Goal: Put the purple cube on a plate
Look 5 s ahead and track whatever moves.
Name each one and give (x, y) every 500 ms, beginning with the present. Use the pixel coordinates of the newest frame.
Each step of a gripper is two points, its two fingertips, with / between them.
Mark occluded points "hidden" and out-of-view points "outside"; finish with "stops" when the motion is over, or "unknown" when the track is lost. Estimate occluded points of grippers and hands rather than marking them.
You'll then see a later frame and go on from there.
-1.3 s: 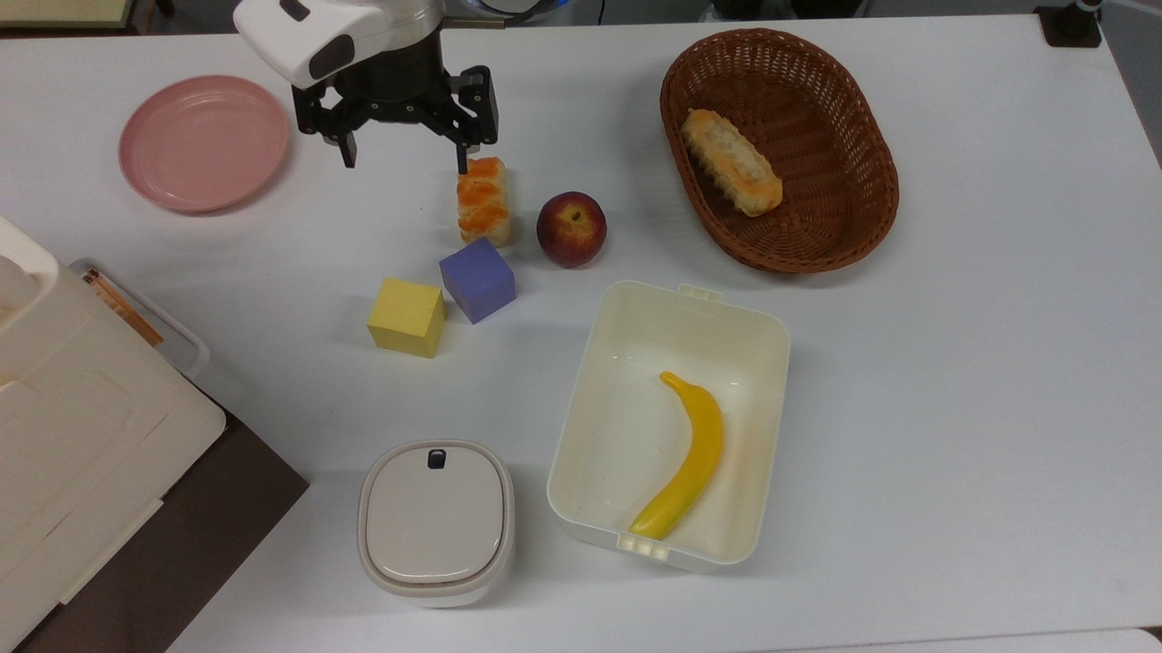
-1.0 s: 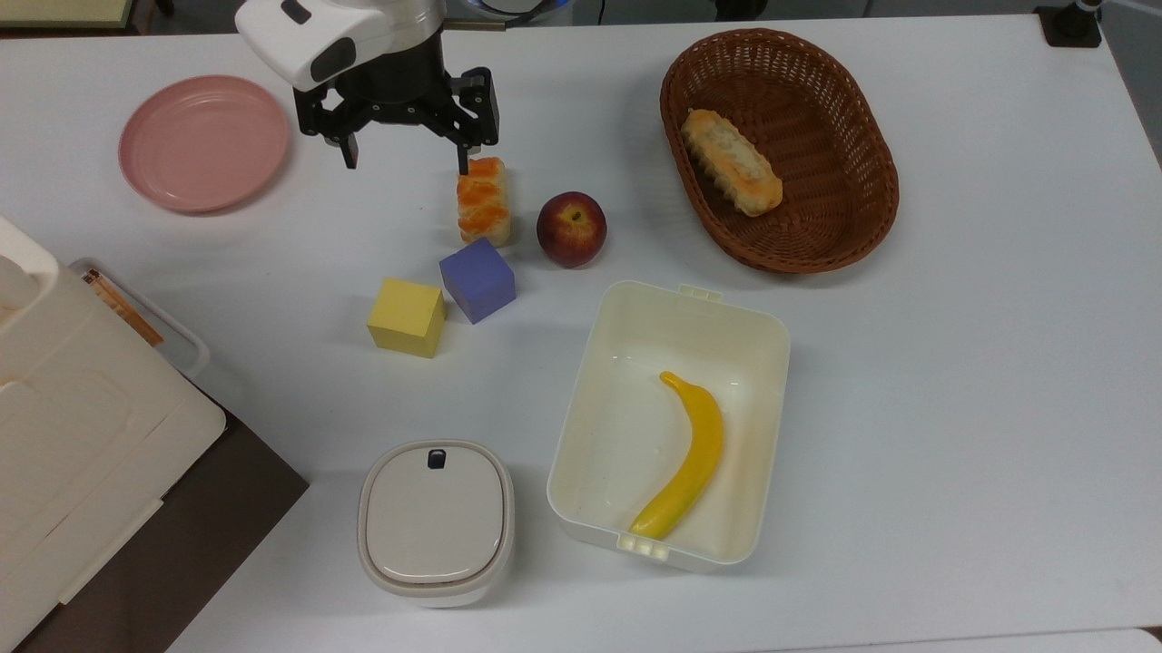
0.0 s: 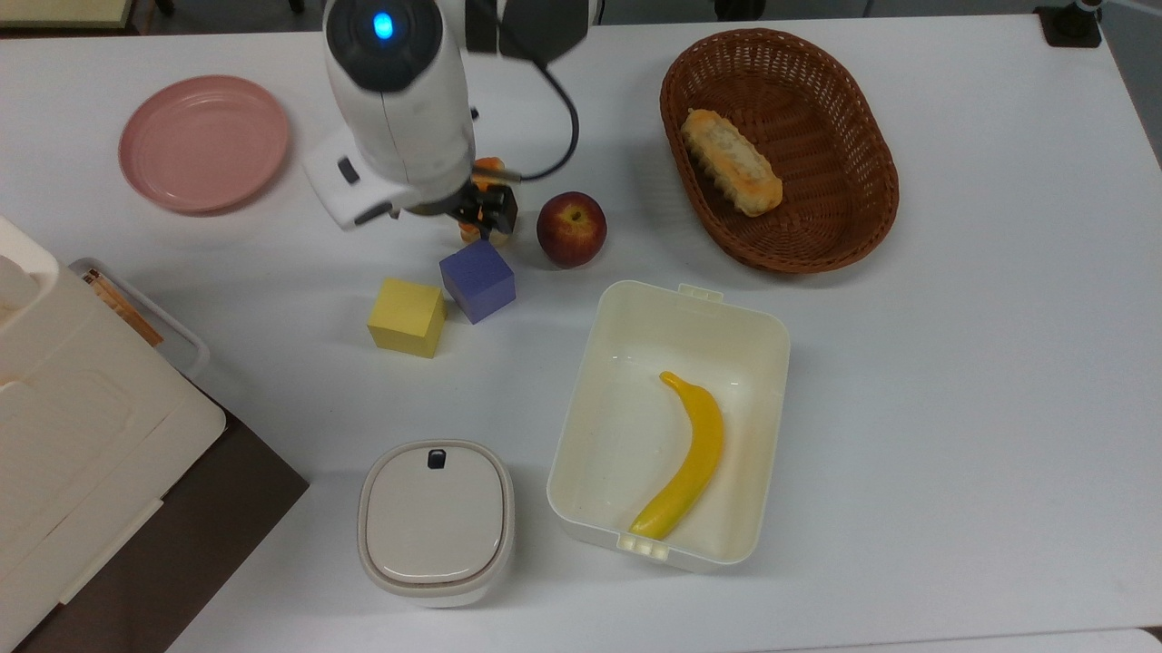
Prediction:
purple cube: (477, 281) (477, 282) (478, 284) (477, 280) (470, 273) (465, 270) (441, 246) (368, 197) (270, 155) (225, 145) (215, 140)
gripper: (401, 210)/(484, 230) (440, 242)/(510, 277) (452, 254)/(519, 291) (462, 266)/(506, 287) (438, 251)/(507, 284) (426, 248)/(495, 280) (435, 251)/(478, 267) (347, 181)/(396, 197) (234, 129)/(286, 144) (199, 128)/(248, 138) (191, 130)/(235, 140)

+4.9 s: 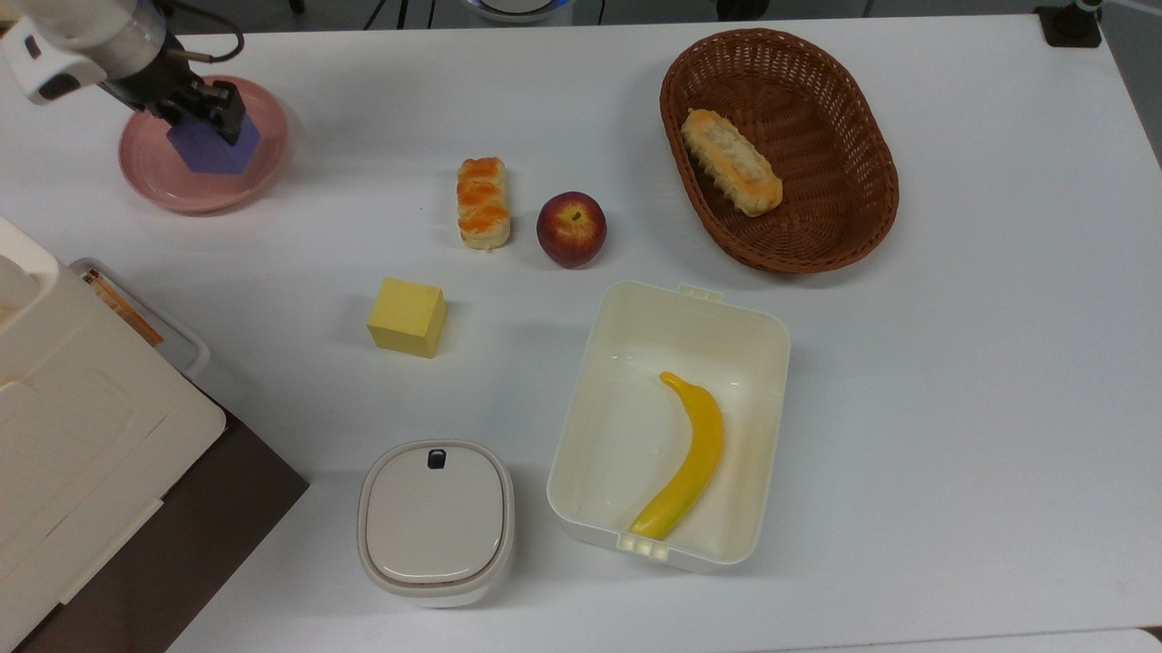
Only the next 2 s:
gripper: (190, 127)/(234, 137) (158, 125)/(229, 142) (115, 95)/(198, 114) (218, 73)/(319, 79) (307, 101)/(408, 100)

